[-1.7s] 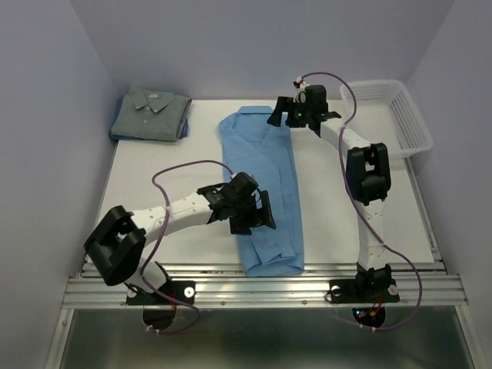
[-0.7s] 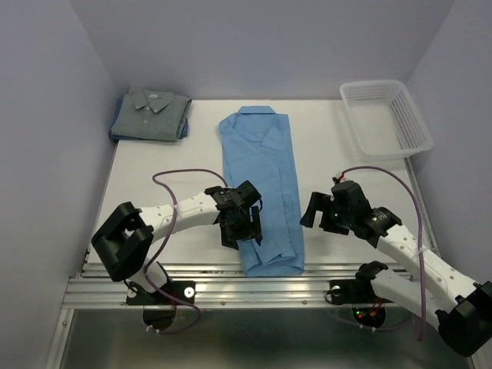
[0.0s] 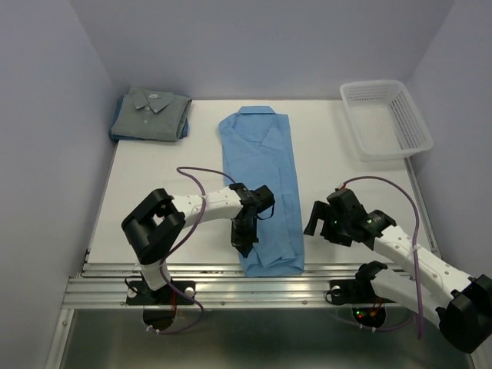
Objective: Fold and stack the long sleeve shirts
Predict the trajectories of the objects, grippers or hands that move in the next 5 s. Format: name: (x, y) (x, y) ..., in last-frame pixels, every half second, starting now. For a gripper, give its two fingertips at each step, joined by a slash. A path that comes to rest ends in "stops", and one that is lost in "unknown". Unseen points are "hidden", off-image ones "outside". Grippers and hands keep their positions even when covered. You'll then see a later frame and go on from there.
light blue long sleeve shirt: (264, 189) (263, 191) (261, 193) (261, 195) (262, 200) (260, 189) (259, 177) (257, 170) stops
robot's left gripper: (246, 256)/(246, 256) (246, 257)/(246, 257) (242, 264)/(242, 264) (239, 264)/(239, 264) (231, 269)/(231, 269) (234, 219)/(234, 219) (228, 187)/(228, 187) (222, 182)/(222, 182) (212, 190)/(231, 176) (197, 171)/(217, 155) (190, 189)/(210, 173)
robot's right gripper: (304, 232)/(329, 239) (295, 260)/(317, 264) (303, 273)/(306, 274) (305, 269)/(305, 269) (313, 269)/(313, 269) (299, 220)/(299, 220) (293, 181)/(293, 181) (289, 175)/(289, 175) (273, 174)/(292, 175) (265, 186)/(284, 182) (248, 194)/(265, 190)

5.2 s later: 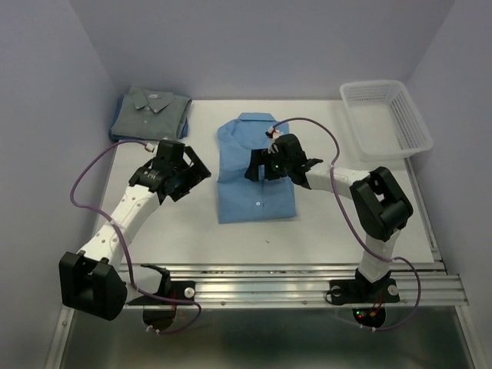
light blue long sleeve shirt: (256, 169) (256, 169) (257, 168) (262, 165) (255, 171) (251, 175) (251, 175) (251, 175) (247, 176) (236, 182) (235, 188)
robot's left gripper: (189, 190)/(209, 174) (200, 202)/(220, 187) (224, 192)/(243, 180) (233, 187)/(251, 177) (211, 179)/(231, 168) (184, 167)/(204, 152) (202, 225)/(215, 207) (213, 215)/(214, 214) (209, 214)/(209, 214) (200, 203)/(200, 203) (199, 182)/(199, 182)
robot's right gripper: (244, 175)/(263, 172) (244, 150)/(265, 146) (254, 198)/(272, 196) (256, 196)/(273, 195) (226, 213)/(242, 208) (228, 202)/(246, 198) (244, 193)/(267, 191) (250, 195)/(273, 193) (248, 185)/(273, 182) (237, 185)/(239, 184) (223, 205)/(224, 205)

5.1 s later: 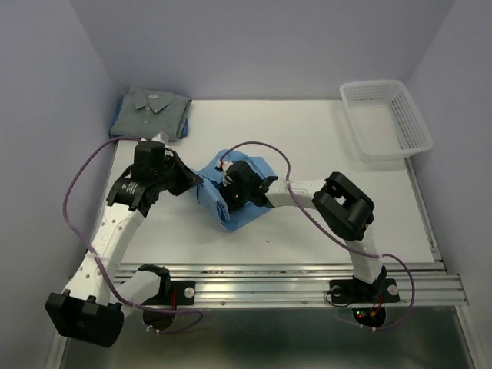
light blue long sleeve shirt: (234, 189) (235, 197) (242, 193) (246, 195) (244, 194) (246, 194) (248, 194) (248, 193) (248, 191) (253, 191) (262, 195)
robot's left gripper: (202, 179)/(202, 179) (217, 178)/(217, 178) (210, 188)/(210, 188) (213, 192)/(213, 192) (233, 181)/(233, 181) (262, 171)/(262, 171) (276, 177)/(276, 177) (269, 170)/(291, 169) (249, 157)/(271, 154) (231, 178)/(251, 171) (238, 197)/(258, 191)
robot's right gripper: (219, 211)/(219, 211) (221, 216)/(221, 215) (239, 190)/(239, 190) (292, 187)/(293, 187) (289, 199)/(290, 199) (287, 200)/(287, 200) (287, 200)/(288, 200) (292, 194)/(300, 193) (267, 187)/(286, 182) (265, 197)/(285, 197) (271, 175)/(292, 174)

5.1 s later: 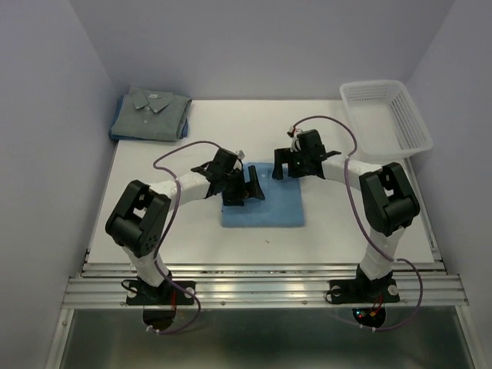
light blue long sleeve shirt: (263, 195) (268, 199) (267, 199) (266, 200) (264, 202) (261, 203) (260, 203) stops
robot's left gripper: (243, 202)/(263, 196) (210, 189)/(230, 178) (190, 213)/(208, 198) (202, 215)/(217, 200) (220, 218)/(234, 204) (226, 224)/(240, 209) (225, 224)/(240, 209) (220, 217)/(238, 202) (218, 239)/(233, 220) (228, 232)/(238, 213) (229, 235)/(240, 215)
robot's right gripper: (273, 176)/(293, 173) (255, 177)/(277, 166) (241, 236)/(257, 216) (252, 231)/(255, 224) (245, 227)/(248, 223) (244, 227)/(246, 224) (243, 224)/(245, 221) (243, 223)/(244, 222) (242, 226)/(243, 226) (241, 226)/(242, 226) (238, 224)/(239, 223)

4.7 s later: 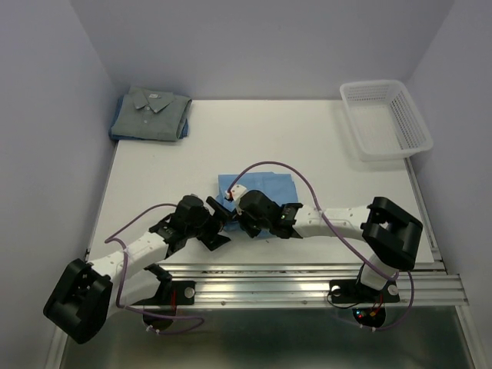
light blue long sleeve shirt: (258, 204) (256, 207) (258, 209) (263, 211) (234, 194) (189, 166) (178, 159) (209, 170) (227, 174) stops
robot's left gripper: (229, 238)/(240, 218) (232, 231)/(242, 211) (234, 221)/(246, 203) (247, 210)/(247, 210) (228, 169)/(228, 169) (182, 153)/(182, 153) (179, 146)/(179, 146) (233, 161)/(233, 161) (255, 165)/(277, 174) (277, 148)/(300, 153) (171, 158)/(194, 147)
robot's right gripper: (240, 226)/(241, 226) (236, 225)/(237, 224) (242, 232)/(243, 232) (245, 233)/(245, 232) (248, 224)/(267, 205) (271, 210)/(296, 195) (277, 208)/(302, 194) (277, 208)/(303, 194) (277, 210)/(303, 196) (280, 221)/(299, 199) (245, 204)/(265, 189)

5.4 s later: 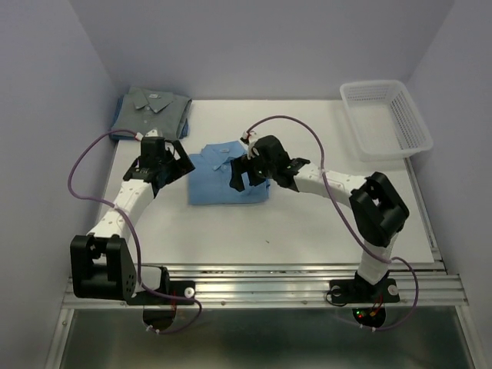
light blue long sleeve shirt: (229, 176) (229, 176) (231, 175) (230, 164) (206, 133) (179, 109) (163, 101) (154, 103) (151, 112) (149, 115) (148, 118)
robot's left gripper: (171, 177)/(192, 165) (187, 183)/(207, 174) (199, 174)/(213, 170) (211, 167)/(211, 167) (195, 117)/(195, 117) (170, 94)/(170, 94) (162, 80)/(162, 80) (143, 83)/(143, 83) (130, 94)/(135, 95) (110, 74)/(136, 77) (148, 115)/(175, 104)
robot's right gripper: (230, 184)/(248, 175) (245, 182)/(263, 178) (246, 180)/(263, 176) (249, 180)/(266, 174) (274, 169)/(297, 163) (287, 166)/(312, 160) (289, 168)/(314, 162) (290, 171)/(315, 165) (291, 169)/(316, 164) (291, 166)/(317, 163) (310, 164)/(336, 171)

